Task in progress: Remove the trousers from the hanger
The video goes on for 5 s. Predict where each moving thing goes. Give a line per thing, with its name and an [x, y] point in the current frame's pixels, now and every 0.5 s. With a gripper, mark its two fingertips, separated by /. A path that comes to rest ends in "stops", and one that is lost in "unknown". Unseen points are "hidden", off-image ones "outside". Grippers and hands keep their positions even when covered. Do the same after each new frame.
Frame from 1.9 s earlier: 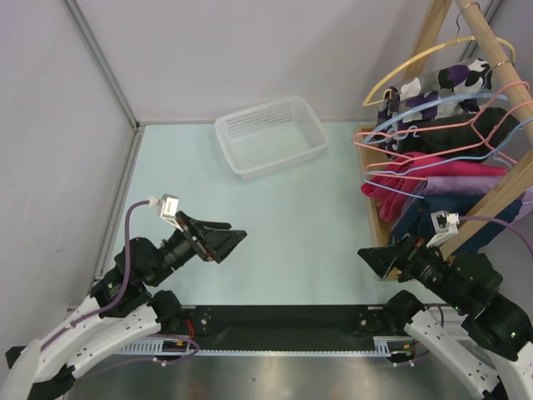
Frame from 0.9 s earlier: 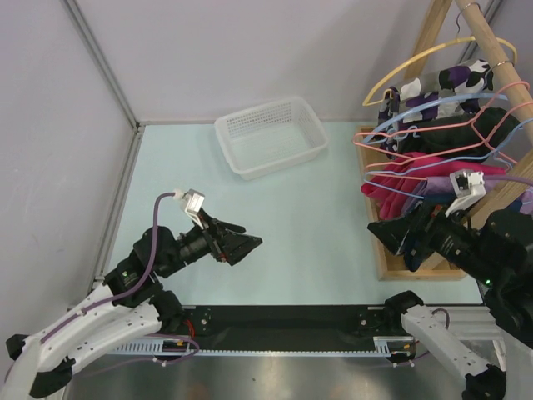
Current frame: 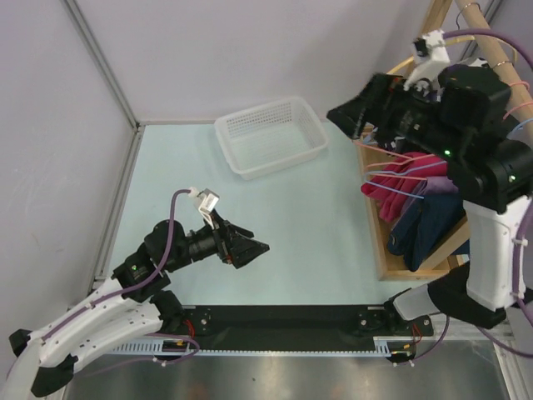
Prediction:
purple camouflage trousers: [431, 101] [431, 101] [432, 101] [433, 102] [433, 102] [433, 102] [434, 99] [432, 98] [414, 92] [386, 109] [330, 136]
yellow hanger: [441, 64] [441, 64] [442, 65] [442, 64] [442, 64] [442, 64] [447, 57] [446, 53] [413, 50] [384, 67] [334, 97]
robot's left gripper: [254, 233]/[268, 245] [250, 239]/[263, 251] [247, 244]/[261, 256] [251, 248]/[265, 260] [251, 250]/[265, 261] [249, 250]/[264, 261] [249, 251]/[263, 262] [248, 252]/[261, 263] [247, 252]/[260, 263] [245, 252]/[259, 264] [241, 248]/[253, 259]
robot's right gripper: [331, 111]/[361, 110] [327, 73]/[364, 83] [366, 46]/[399, 64] [389, 52]/[415, 73] [393, 56]/[412, 74] [394, 54]/[404, 65] [396, 58]/[398, 60] [394, 52]/[396, 54] [366, 54]/[368, 56] [347, 71]/[349, 73] [312, 97]/[315, 98]

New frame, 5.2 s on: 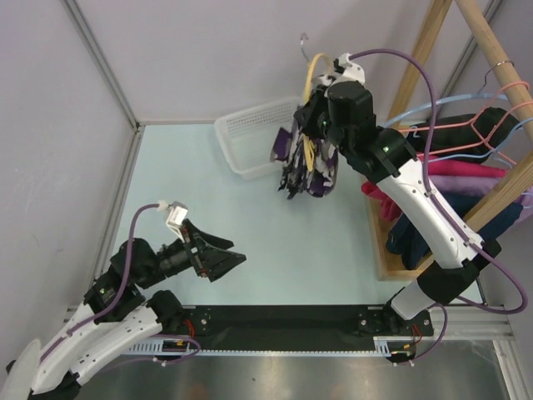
purple camouflage trousers: [307, 146] [263, 227] [265, 234] [244, 236] [238, 234] [226, 234] [218, 229] [220, 242] [220, 246] stops
yellow hanger: [314, 108] [264, 187] [260, 214] [245, 217] [241, 218] [231, 219] [220, 218] [221, 231] [219, 235] stops
robot's left gripper: [233, 242]/[245, 254] [197, 221]/[200, 241] [232, 216]/[235, 224] [238, 210]/[242, 210] [244, 210]/[248, 207] [246, 208]/[247, 207] [246, 215]/[246, 215] [241, 223]/[241, 223] [235, 219]/[235, 219] stops
robot's right gripper: [296, 113]/[299, 113] [264, 185]/[266, 184] [256, 221]/[259, 219] [247, 227]/[249, 225] [245, 234]/[247, 232] [236, 238]/[238, 236] [236, 240]/[247, 230] [265, 253]/[286, 228] [255, 301]/[269, 262] [236, 286]/[252, 255] [232, 275]/[247, 248]

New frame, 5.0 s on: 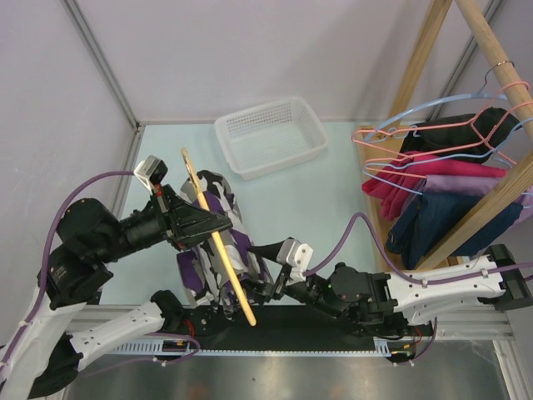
purple camouflage trousers: [220, 248] [219, 249] [217, 249] [216, 253] [215, 255] [211, 262] [204, 263] [200, 250] [198, 227] [201, 212] [211, 194]
yellow hanger: [217, 236] [219, 235] [215, 234] [210, 239] [207, 244] [201, 252] [189, 258] [180, 254] [171, 247] [165, 239] [166, 232]
robot's left gripper: [232, 219]/[232, 219] [234, 217]/[234, 217] [230, 216]/[230, 216] [222, 223]/[222, 223] [219, 229]/[219, 229] [213, 241]/[213, 241] [198, 248]/[198, 248] [193, 246]/[193, 246] [184, 241]/[184, 240] [179, 240]/[179, 240] [178, 240]/[178, 239]
robot's right gripper: [232, 274]/[246, 248] [229, 268]/[241, 244] [230, 252]/[232, 248] [227, 255]/[230, 250] [228, 253]/[230, 248] [219, 248]/[222, 243] [217, 244]/[220, 239] [219, 232]/[223, 227] [231, 197]/[235, 192] [242, 162]/[247, 158] [256, 150]/[261, 147]

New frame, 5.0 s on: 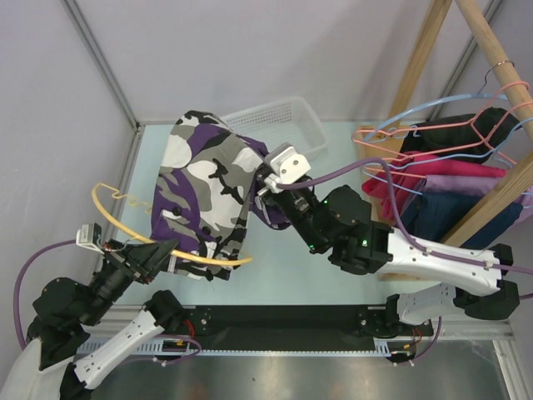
purple camouflage trousers: [210, 195] [219, 187] [221, 186] [229, 172] [257, 167] [269, 129] [305, 79] [286, 113] [279, 119] [276, 123] [261, 138]
yellow hanger: [166, 232] [169, 231] [175, 233] [168, 257] [146, 244] [151, 237] [154, 231] stops
robot's left gripper: [179, 240]/[179, 240] [182, 237]/[181, 237] [215, 254]/[215, 254] [202, 265]/[202, 265] [182, 249]/[183, 249] [193, 244]/[194, 243] [198, 239]/[199, 239] [199, 238]/[200, 238] [198, 240]/[199, 240] stops
robot's right gripper: [254, 150]/[259, 146] [258, 156]/[263, 152] [230, 157]/[234, 153] [249, 135]/[255, 131] [272, 130]/[277, 128] [281, 89]/[285, 88] [315, 35]/[319, 34] [258, 120]/[260, 118] [274, 98]/[277, 96] [280, 96]/[283, 94] [250, 129]/[253, 127]

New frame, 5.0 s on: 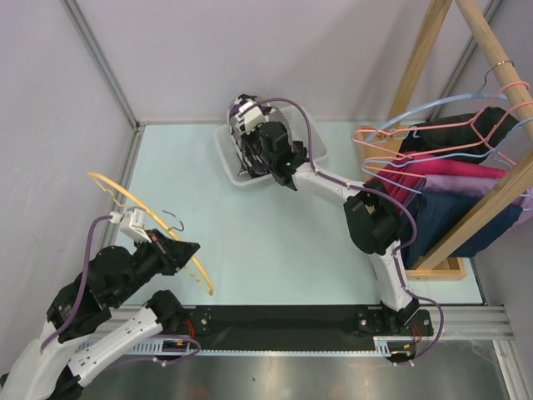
yellow hanger: [154, 230] [151, 232] [150, 234] [152, 233] [170, 236] [188, 246] [198, 252] [202, 256] [205, 254] [217, 236] [233, 173]
robot's left gripper: [198, 242]/[199, 242] [193, 243]/[194, 243] [192, 243]/[192, 243] [190, 244]/[191, 244] [204, 251]/[204, 251] [212, 261]/[212, 261] [217, 264]/[217, 264] [219, 265]/[219, 265] [220, 266]/[219, 266] [208, 259]/[204, 262] [181, 261]/[181, 264]
robot's right gripper: [250, 129]/[253, 127] [247, 136]/[250, 134] [246, 143]/[270, 131] [245, 183]/[271, 167] [237, 254]/[264, 232] [233, 310]/[241, 284] [226, 335]/[227, 313] [221, 333]/[222, 322] [218, 333]/[218, 333] [215, 312]/[215, 312] [198, 242]/[198, 242]

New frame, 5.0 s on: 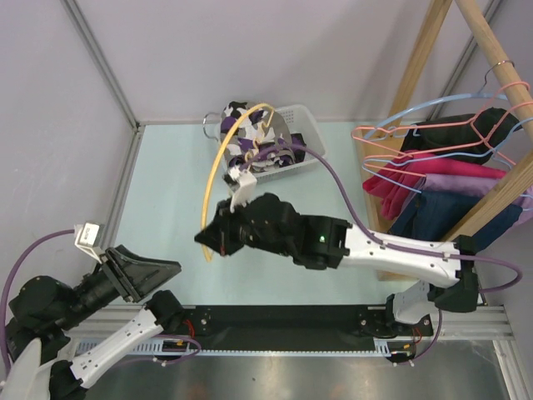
yellow hanger: [233, 171] [275, 89] [358, 59] [399, 57] [427, 63] [436, 72] [438, 76] [441, 77] [443, 77] [443, 76] [449, 76]
robot's left gripper: [180, 261]/[181, 264] [182, 263]/[187, 266] [191, 264]/[197, 266] [193, 263]/[198, 265] [195, 263]/[200, 265] [198, 263]/[203, 265] [201, 263]/[206, 265] [204, 265]/[210, 266] [209, 262]/[217, 263] [219, 265]/[229, 264] [245, 271]/[253, 270]
robot's right gripper: [198, 236]/[198, 235] [213, 132]/[213, 132] [281, 71]/[281, 71] [328, 49]/[329, 49] [376, 37]/[376, 37] [364, 54]/[367, 61] [356, 55]/[374, 87] [330, 73]/[362, 97] [252, 137]/[288, 139] [266, 226]/[291, 221] [310, 245]/[328, 246]

